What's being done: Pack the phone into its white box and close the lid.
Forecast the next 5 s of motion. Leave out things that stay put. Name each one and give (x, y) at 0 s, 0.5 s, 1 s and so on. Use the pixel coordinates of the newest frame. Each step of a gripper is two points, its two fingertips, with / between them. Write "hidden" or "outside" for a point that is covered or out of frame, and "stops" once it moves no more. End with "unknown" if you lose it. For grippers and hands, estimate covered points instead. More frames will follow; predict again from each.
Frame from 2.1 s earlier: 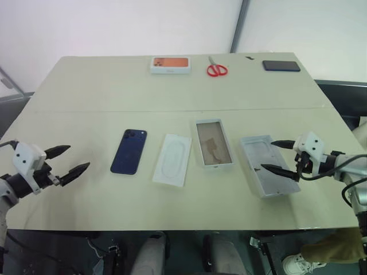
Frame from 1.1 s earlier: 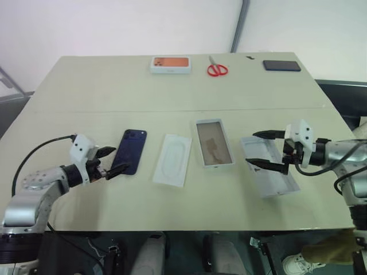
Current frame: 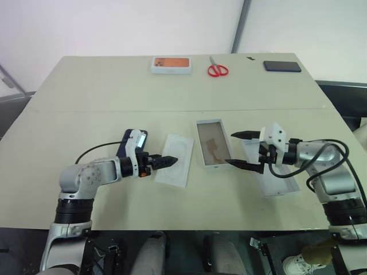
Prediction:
white paper insert: (175, 160) (179, 162) (175, 158) (166, 154) (164, 153) (164, 153) (171, 155) (173, 156) (173, 152) (171, 143) (169, 126)
white box base: (214, 143) (214, 143) (214, 143) (214, 143) (214, 143) (214, 143) (214, 143) (214, 143) (214, 143) (214, 143) (202, 146)
left gripper: (178, 159)/(174, 162) (174, 162)/(170, 165) (168, 155)/(164, 159) (162, 145)/(158, 150) (150, 141)/(146, 146) (160, 145)/(156, 150) (168, 153)/(164, 156) (167, 154)/(164, 157) (164, 150)/(161, 153) (160, 140)/(158, 143) (158, 124)/(156, 127)
right gripper: (231, 135)/(224, 160) (231, 135)/(224, 160) (222, 144)/(219, 167) (212, 155)/(212, 176) (210, 150)/(208, 171) (208, 144)/(206, 166) (208, 142)/(204, 165) (208, 142)/(204, 164) (208, 142)/(204, 164) (209, 155)/(209, 171) (197, 164)/(196, 171)

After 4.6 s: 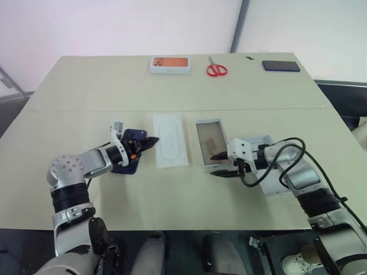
dark blue phone: (129, 151) (129, 151) (129, 151) (129, 151) (129, 151) (129, 151) (129, 151) (129, 151) (132, 152) (135, 152) (138, 153)
white paper insert: (170, 140) (169, 122) (178, 128) (188, 147) (190, 150) stops
white box base: (214, 143) (199, 147) (191, 152) stops
left gripper: (159, 138)/(157, 141) (158, 121)/(156, 124) (167, 127)/(165, 130) (177, 144)/(174, 147) (175, 139)/(172, 142) (165, 136)/(161, 141) (143, 139)/(139, 145) (124, 142)/(121, 147) (129, 145)/(125, 150) (140, 149)/(135, 153) (146, 150)/(142, 154)
right gripper: (210, 159)/(210, 173) (194, 166)/(193, 170) (189, 159)/(188, 178) (221, 142)/(218, 159) (208, 138)/(205, 152) (195, 136)/(193, 145) (183, 134)/(182, 138) (166, 136)/(166, 137) (150, 147)/(151, 149) (151, 150)/(151, 152) (151, 151)/(151, 154)

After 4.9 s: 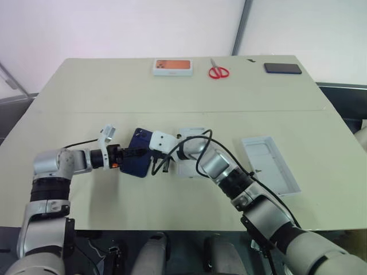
dark blue phone: (138, 152) (138, 154) (138, 153) (135, 148) (138, 141) (142, 143) (143, 142) (144, 142) (145, 141) (151, 139) (163, 139)
white paper insert: (191, 152) (191, 152) (191, 152) (192, 151) (192, 151) (193, 151) (193, 151) (191, 152) (184, 149) (175, 149) (179, 150)
white box base: (191, 152) (191, 152) (191, 152) (192, 152) (192, 152) (193, 152) (193, 152) (191, 152) (184, 150) (175, 150) (179, 151)
left gripper: (147, 150)/(143, 154) (142, 151)/(139, 155) (142, 154)/(139, 156) (139, 148)/(136, 151) (142, 140)/(139, 143) (145, 142)/(143, 145) (147, 140)/(145, 144) (147, 140)/(145, 143) (149, 139)/(146, 143) (155, 138)/(153, 142) (166, 137)/(164, 141)
right gripper: (151, 151)/(151, 154) (150, 152)/(150, 155) (150, 153)/(150, 155) (139, 140)/(140, 142) (178, 155)/(178, 168) (188, 166)/(189, 180) (190, 166)/(192, 181) (184, 165)/(184, 178) (178, 165)/(178, 175) (175, 158)/(173, 171) (196, 141)/(192, 163)

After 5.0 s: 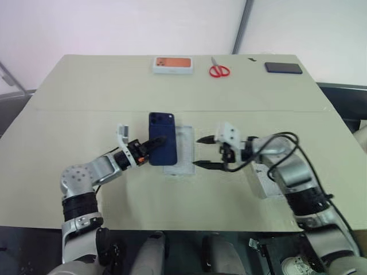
dark blue phone: (163, 139) (170, 146) (176, 147) (176, 149) (176, 150) (177, 150) (186, 150) (203, 152) (212, 154) (209, 152) (209, 152)
white box base: (179, 151) (176, 151) (176, 151) (176, 151) (176, 151) (177, 151) (186, 151) (203, 153) (212, 155) (209, 153) (209, 153)
white box lid with blue phone picture: (269, 166) (269, 166) (269, 166) (269, 166) (269, 166) (269, 166) (269, 166) (271, 166) (276, 166) (276, 166) (280, 165)
left gripper: (166, 137)/(164, 141) (175, 142)/(173, 146) (179, 137)/(174, 144) (170, 137)/(165, 142) (160, 139)/(157, 142) (160, 146)/(159, 148) (171, 149)/(170, 151) (188, 148)/(187, 150) (196, 156)/(195, 158) (193, 150)/(192, 152) (181, 147)/(181, 149)
right gripper: (196, 141)/(192, 163) (206, 142)/(201, 162) (202, 142)/(197, 162) (202, 141)/(197, 161) (199, 143)/(196, 155) (195, 147)/(195, 148) (202, 150)/(202, 151) (218, 156)/(218, 158) (227, 152)/(228, 154) (224, 154)/(224, 156) (228, 150)/(228, 151)

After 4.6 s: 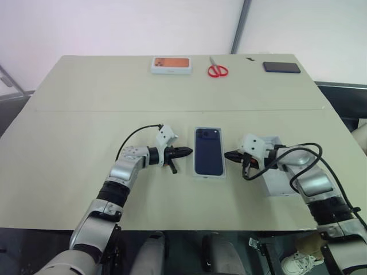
white box lid with blue phone picture: (276, 166) (281, 165) (284, 164) (284, 164) (284, 164) (284, 164) (284, 164) (281, 162) (261, 149) (210, 122) (187, 132)
left gripper: (193, 150)/(192, 152) (179, 146)/(178, 148) (163, 141)/(165, 146) (147, 136)/(160, 152) (148, 138)/(158, 157) (151, 146)/(160, 167) (155, 148)/(164, 169) (154, 147)/(165, 168) (154, 144)/(165, 163) (149, 134)/(162, 150) (146, 128)/(161, 142)
right gripper: (224, 154)/(224, 156) (229, 148)/(229, 150) (235, 142)/(233, 147) (247, 135)/(235, 153) (268, 148)/(252, 163) (276, 158)/(257, 173) (267, 153)/(254, 173) (263, 153)/(260, 168) (246, 152)/(245, 157) (199, 123)/(202, 126) (181, 131)/(185, 135)

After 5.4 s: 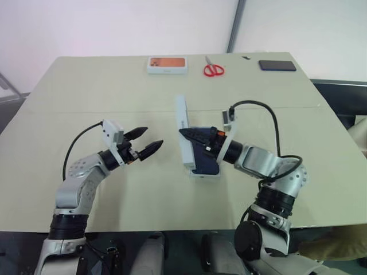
white box lid with blue phone picture: (186, 133) (177, 147) (182, 146) (187, 145) (195, 150) (201, 152) (203, 152) (203, 150) (206, 148) (207, 149) (208, 150)
left gripper: (148, 127)/(163, 140) (151, 131)/(166, 144) (166, 135)/(173, 142) (181, 139)/(180, 140) (177, 143)/(176, 144) (174, 150)/(173, 152) (184, 153)/(184, 155) (186, 149)/(185, 151) (189, 143)/(188, 145) (190, 145)/(188, 147) (190, 147)/(189, 149)
right gripper: (179, 130)/(183, 134) (170, 142)/(174, 146) (183, 139)/(186, 143) (196, 135)/(198, 140) (216, 133)/(213, 139) (224, 136)/(223, 138) (220, 138)/(219, 140) (219, 141)/(219, 142) (222, 142)/(222, 144) (223, 145)/(223, 147) (224, 148)/(224, 150)

